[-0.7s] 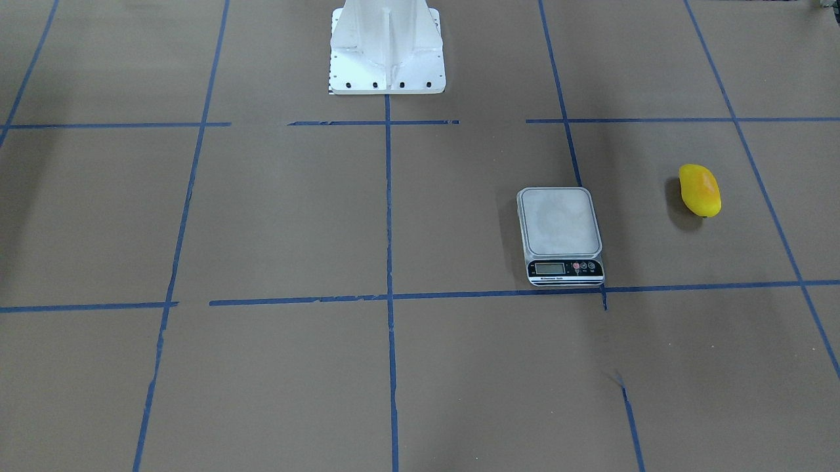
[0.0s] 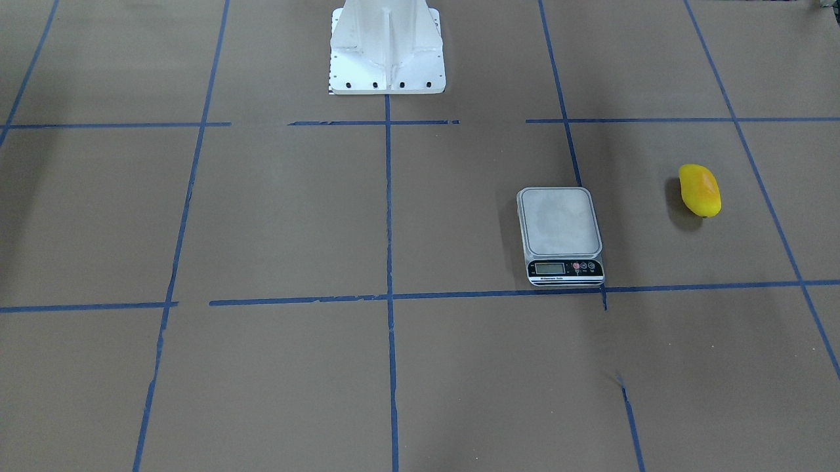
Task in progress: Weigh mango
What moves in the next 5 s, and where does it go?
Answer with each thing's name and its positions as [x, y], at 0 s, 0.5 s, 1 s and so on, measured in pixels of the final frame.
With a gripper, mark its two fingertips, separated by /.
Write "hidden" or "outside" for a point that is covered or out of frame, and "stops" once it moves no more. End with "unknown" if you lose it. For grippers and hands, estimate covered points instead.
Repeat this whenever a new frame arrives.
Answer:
yellow mango: [700, 190] [700, 190] [700, 190] [700, 190] [699, 190] [699, 190] [699, 190] [677, 196] [628, 209] [579, 222] [571, 226]
robot's left gripper: outside outside outside [795, 202]/[753, 201] [752, 207]/[713, 203] [727, 200]/[690, 195] [713, 197]/[680, 193] [694, 190]/[670, 186] [632, 204]/[606, 198] [581, 226]/[551, 223] [584, 238]/[555, 236]

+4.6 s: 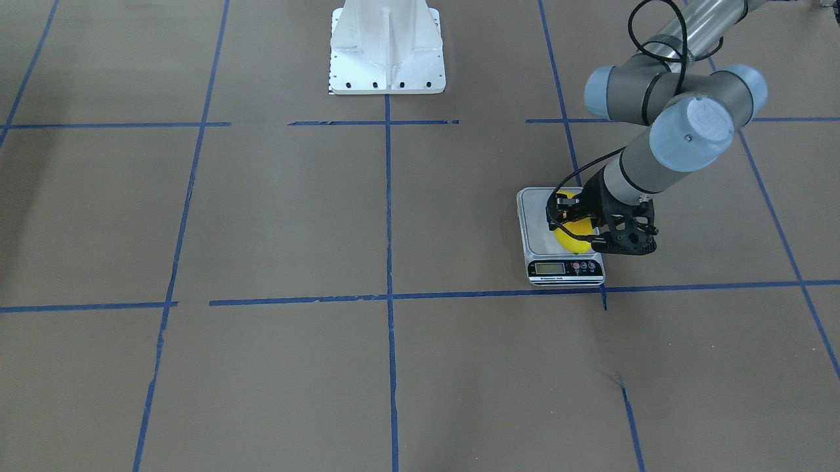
robot's left gripper: [582, 229]/[552, 226] [583, 237]/[554, 236] [581, 235]/[550, 233] [591, 232]/[548, 229] [657, 236]/[612, 233] [799, 224]/[750, 217] outside outside outside stops

